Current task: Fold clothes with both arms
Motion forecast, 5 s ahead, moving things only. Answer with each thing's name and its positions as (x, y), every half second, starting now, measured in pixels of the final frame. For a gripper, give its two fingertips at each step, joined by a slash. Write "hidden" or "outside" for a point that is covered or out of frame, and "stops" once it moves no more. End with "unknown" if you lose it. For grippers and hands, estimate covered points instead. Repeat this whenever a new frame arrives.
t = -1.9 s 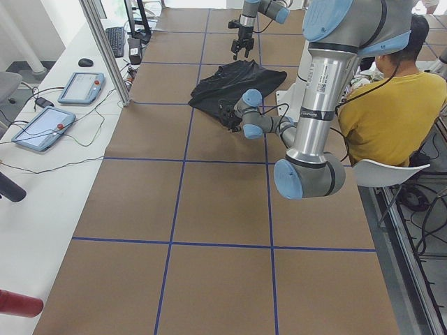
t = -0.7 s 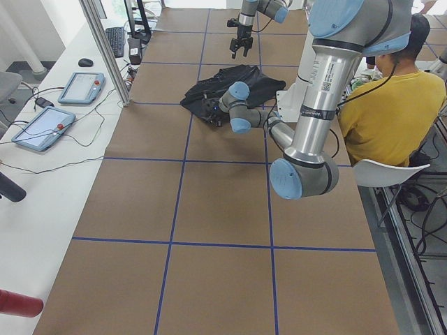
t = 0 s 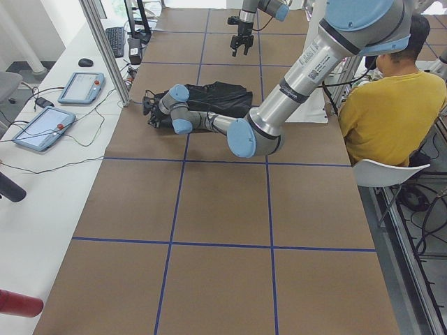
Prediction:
robot's left gripper: (149, 122)/(149, 122) (142, 118)/(142, 112) (152, 133)/(154, 117) (158, 141)/(159, 125) (160, 146)/(162, 130) stops
robot's right gripper: (235, 57)/(245, 56) (234, 62)/(244, 61) (240, 77)/(244, 72) (240, 94)/(236, 88) (242, 97)/(238, 91) (245, 98)/(242, 93) (245, 101)/(241, 96) (242, 99)/(242, 99) (244, 91)/(244, 91) (252, 88)/(252, 88) (249, 89)/(249, 82)

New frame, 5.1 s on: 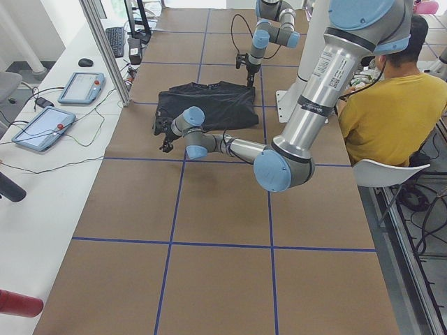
robot's left gripper: (161, 148)/(162, 131) (161, 147)/(162, 131) (161, 147)/(162, 130) (161, 147)/(162, 130) (161, 147)/(162, 130) (161, 147)/(162, 130) (162, 143)/(163, 126) (197, 125)/(194, 107) (233, 116)/(227, 99) (248, 122)/(241, 107) (263, 125)/(255, 111)
robot's right gripper: (248, 89)/(249, 82) (240, 88)/(248, 84) (241, 89)/(250, 86) (243, 91)/(252, 88) (245, 92)/(250, 90) (247, 91)/(247, 91) (248, 87)/(248, 87) (249, 84)/(249, 84) stops

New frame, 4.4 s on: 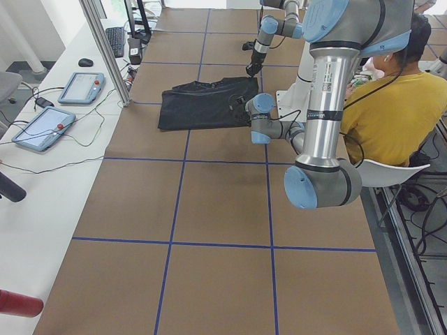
black shirt: (210, 105) (210, 105) (210, 105) (210, 105) (213, 104) (217, 103) (229, 99) (222, 100) (217, 100) (212, 101) (207, 101)
robot's left gripper: (246, 121)/(238, 106) (260, 124)/(252, 110) (266, 125)/(259, 113) (260, 123)/(255, 116) (255, 117)/(255, 117) (261, 112)/(261, 112) (266, 105)/(266, 104) (248, 97)/(247, 96) (217, 101)/(217, 100) (199, 110)/(198, 109) (172, 119)/(167, 111)
robot's right gripper: (250, 81)/(250, 81) (250, 81)/(250, 81) (250, 81)/(250, 81) (250, 81)/(250, 81) (250, 81)/(250, 81) (255, 78)/(255, 78) (266, 68)/(267, 68) (253, 60)/(254, 60) (224, 65)/(225, 65) (200, 73)/(201, 73) (174, 80)/(181, 79)

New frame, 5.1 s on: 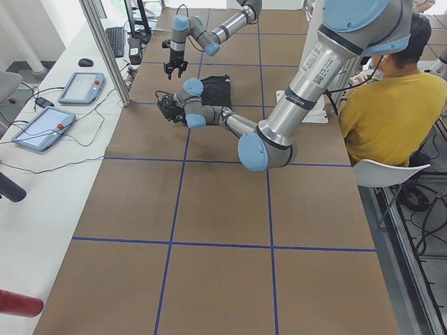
robot's left gripper: (170, 120)/(164, 110) (169, 121)/(162, 105) (171, 143)/(173, 126) (164, 177)/(173, 159) (166, 211)/(179, 191) (163, 215)/(177, 195) (158, 214)/(170, 193) (155, 216)/(167, 195) (159, 218)/(171, 197) (165, 212)/(176, 191) (166, 213)/(177, 191)
robot's right gripper: (171, 80)/(179, 78) (165, 74)/(178, 72) (180, 55)/(187, 50) (197, 29)/(198, 23) (203, 13)/(203, 7) (208, 7)/(209, 2) (215, 11)/(215, 5) (216, 14)/(216, 8) (219, 14)/(219, 8) stops

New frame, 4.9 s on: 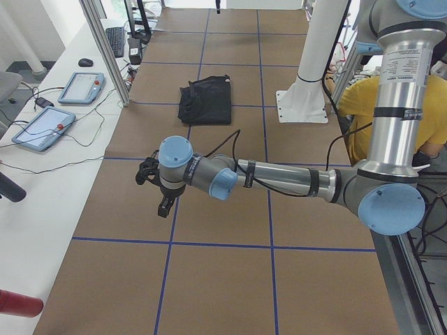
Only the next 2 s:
robot's left gripper: (166, 212)/(177, 191) (166, 210)/(177, 189) (162, 203)/(174, 182) stops

